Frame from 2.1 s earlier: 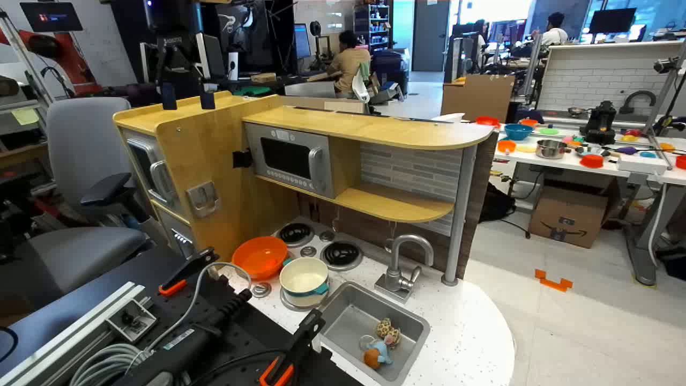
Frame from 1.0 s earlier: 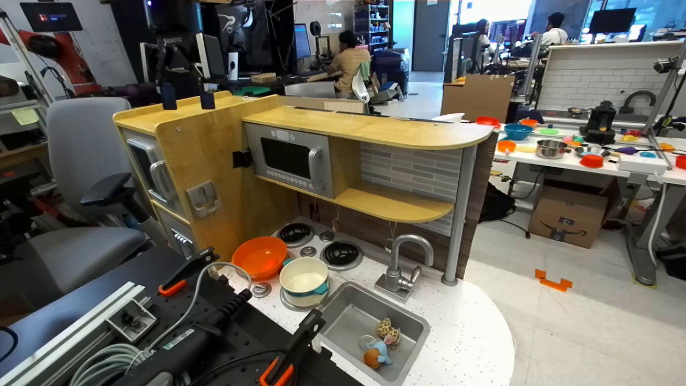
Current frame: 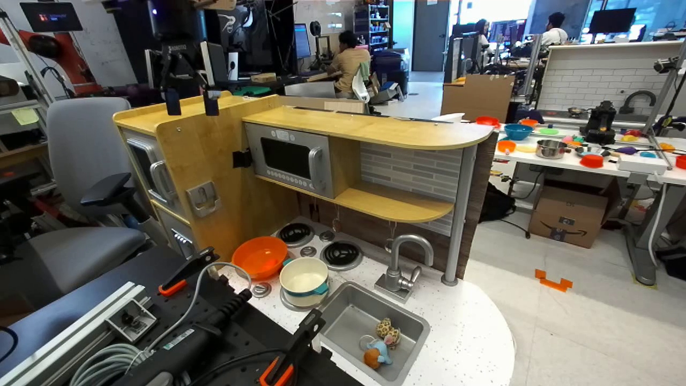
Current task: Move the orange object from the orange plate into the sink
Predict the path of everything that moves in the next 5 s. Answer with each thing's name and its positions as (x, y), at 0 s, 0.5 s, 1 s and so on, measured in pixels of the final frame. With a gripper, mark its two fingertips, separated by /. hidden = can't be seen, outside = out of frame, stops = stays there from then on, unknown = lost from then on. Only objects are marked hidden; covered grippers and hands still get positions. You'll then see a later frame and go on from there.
gripper: (213, 114)/(178, 115) (231, 162)/(198, 160) (248, 212)/(216, 211) (260, 240)/(231, 237) (264, 250)/(236, 247) (270, 248)/(244, 246) (276, 254)/(249, 253) (272, 264)/(244, 266) (270, 265)/(248, 267) (267, 265)/(261, 265) (269, 264)/(263, 264)

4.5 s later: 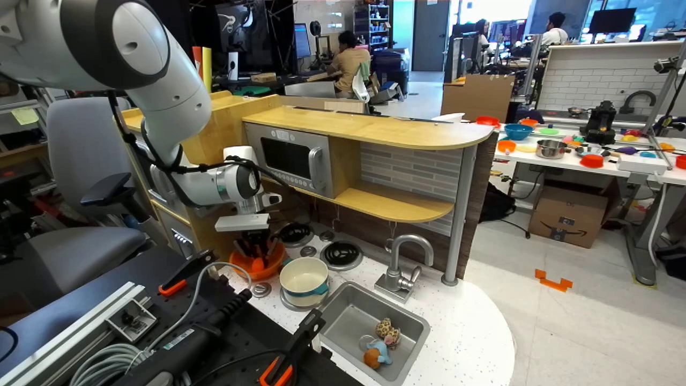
orange plastic scoop: (258, 262) (260, 258) (256, 244) (251, 238) (261, 242) (288, 250) (318, 261) (340, 279) (343, 312) (352, 309) (350, 315)
gripper: (267, 265)/(262, 265) (269, 264)/(264, 264) (266, 249)/(261, 249) (261, 236)/(256, 236) (269, 249)/(263, 248) (302, 256)/(296, 254) (336, 268)/(331, 265) (355, 283)/(350, 280) (355, 321)/(351, 317) (365, 316)/(360, 313) (362, 317)/(357, 314)

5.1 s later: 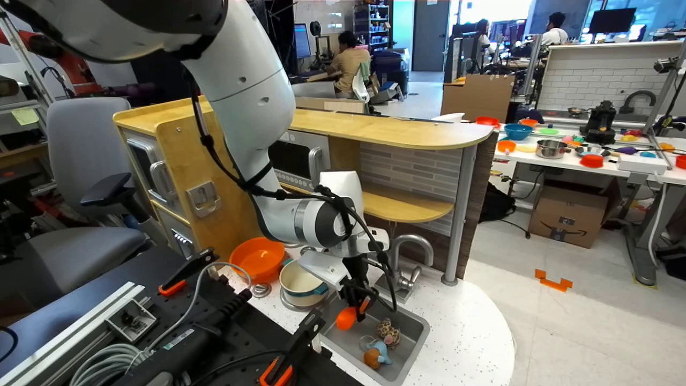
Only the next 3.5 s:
orange plastic scoop: (349, 316) (356, 332) (360, 343) stops
gripper: (362, 319)/(357, 315) (368, 319)/(355, 311) (372, 311)/(346, 299) (363, 294)/(335, 283) (341, 275)/(311, 264) (290, 257)/(260, 245) (247, 244)/(218, 230) (233, 243)/(203, 231)

